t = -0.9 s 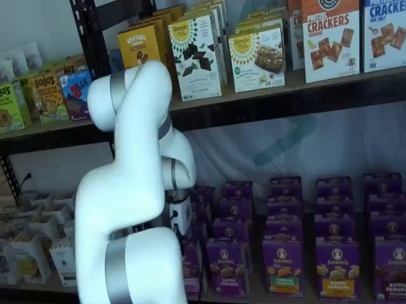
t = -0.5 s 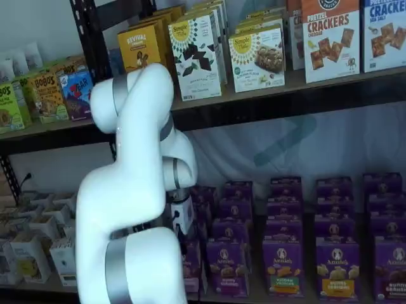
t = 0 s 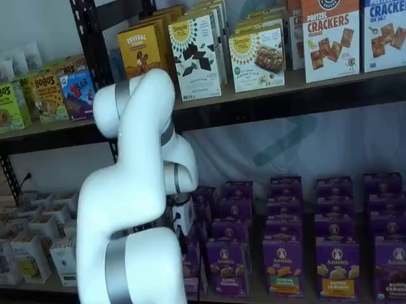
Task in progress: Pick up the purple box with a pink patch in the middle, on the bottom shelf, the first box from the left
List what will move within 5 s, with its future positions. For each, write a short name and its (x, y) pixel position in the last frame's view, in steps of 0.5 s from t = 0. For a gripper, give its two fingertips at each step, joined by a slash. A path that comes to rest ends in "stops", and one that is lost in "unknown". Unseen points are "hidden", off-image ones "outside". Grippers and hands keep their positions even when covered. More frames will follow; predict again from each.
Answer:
gripper: (184, 251)/(191, 232) (185, 254)/(192, 235) (187, 256)/(193, 238) (187, 260)/(193, 242) (187, 262)/(193, 244) (187, 263)/(193, 245) (187, 262)/(193, 248) (188, 262)/(192, 250) stops

